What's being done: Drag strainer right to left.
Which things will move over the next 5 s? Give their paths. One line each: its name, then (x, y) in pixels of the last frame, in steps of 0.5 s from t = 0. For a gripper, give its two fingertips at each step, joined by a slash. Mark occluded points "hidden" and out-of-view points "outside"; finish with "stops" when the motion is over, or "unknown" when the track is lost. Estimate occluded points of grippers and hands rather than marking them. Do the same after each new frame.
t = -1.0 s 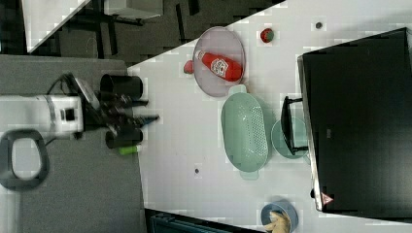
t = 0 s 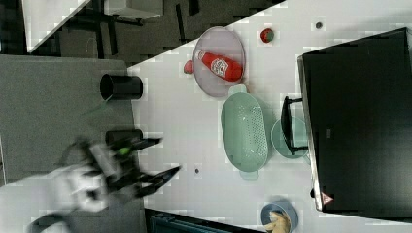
green oval strainer: (246, 132) (246, 132) (246, 132) (244, 132) (238, 132) (228, 134) (218, 136) (207, 137) (195, 138) (187, 139) (180, 139)
black two-finger gripper: (162, 140)/(181, 167) (194, 131)/(208, 157) (226, 121)/(235, 147) (237, 119)/(243, 144) (235, 122)/(239, 146) (226, 123)/(229, 147) (217, 124)/(220, 147) (206, 126)/(208, 148) (194, 128)/(197, 149) (185, 129)/(187, 150) (178, 129)/(180, 150)

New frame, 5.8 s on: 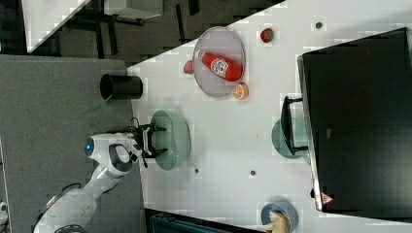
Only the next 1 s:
black two-finger gripper: (167, 129)/(168, 149) (171, 133)/(172, 153) (137, 118)/(143, 144)

